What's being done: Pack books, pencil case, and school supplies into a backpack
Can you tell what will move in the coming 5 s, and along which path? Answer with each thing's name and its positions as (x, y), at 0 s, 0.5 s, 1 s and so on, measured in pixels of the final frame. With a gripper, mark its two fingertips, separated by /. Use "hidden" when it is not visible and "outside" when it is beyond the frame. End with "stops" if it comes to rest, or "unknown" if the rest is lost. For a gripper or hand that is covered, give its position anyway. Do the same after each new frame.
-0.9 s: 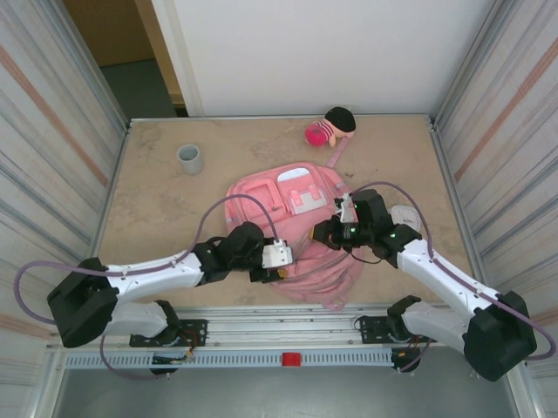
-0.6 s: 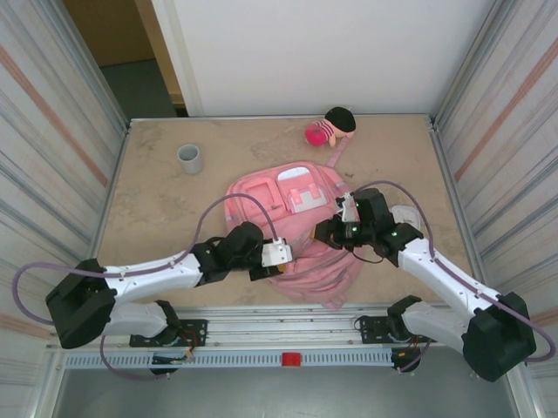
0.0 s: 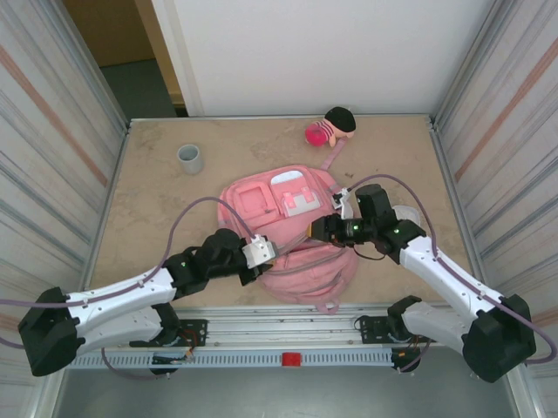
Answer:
pink backpack: (289, 233) (289, 233) (289, 233) (288, 234) (285, 237) (282, 239) (280, 241) (279, 242) (274, 243) stops
robot's left gripper: (275, 255)/(275, 257) (276, 256)/(277, 258) (276, 255)/(277, 257) (274, 253)/(275, 255) (261, 248)/(265, 255) (280, 241)/(287, 261) (286, 254)/(287, 256) (284, 253)/(284, 255) (272, 251)/(274, 257) (275, 248)/(279, 261) (287, 246)/(291, 257)
robot's right gripper: (307, 230)/(314, 232) (306, 248)/(317, 247) (282, 256)/(292, 255) (300, 252)/(301, 252) (325, 245)/(326, 245) (302, 260)/(303, 260) (307, 258)/(314, 257) (308, 257)/(309, 256) (318, 249)/(318, 249) (309, 260)/(310, 260) (304, 261)/(305, 261)

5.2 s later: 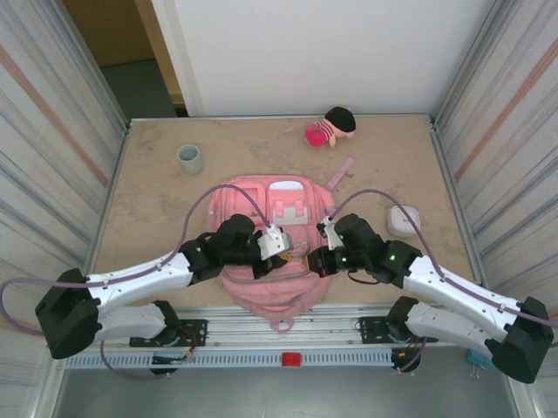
pink backpack: (272, 245) (271, 246) (269, 245) (270, 244) (270, 241) (266, 229) (263, 207) (266, 199) stops
robot's left gripper: (290, 252)/(291, 254) (285, 253)/(286, 255) (288, 253)/(288, 256) (257, 224)/(280, 243) (214, 255)/(243, 255) (220, 256)/(235, 252) (214, 227)/(230, 221) (201, 199)/(229, 194) (155, 200)/(191, 198) (160, 216)/(192, 215) (159, 194)/(189, 192)
robot's right gripper: (306, 258)/(307, 258) (314, 241)/(315, 241) (312, 238)/(312, 238) (311, 219)/(340, 221) (302, 251)/(332, 249) (300, 249)/(325, 253) (292, 222)/(316, 227) (300, 200)/(331, 204) (358, 186)/(393, 187) (372, 208)/(402, 209) (375, 189)/(404, 191)

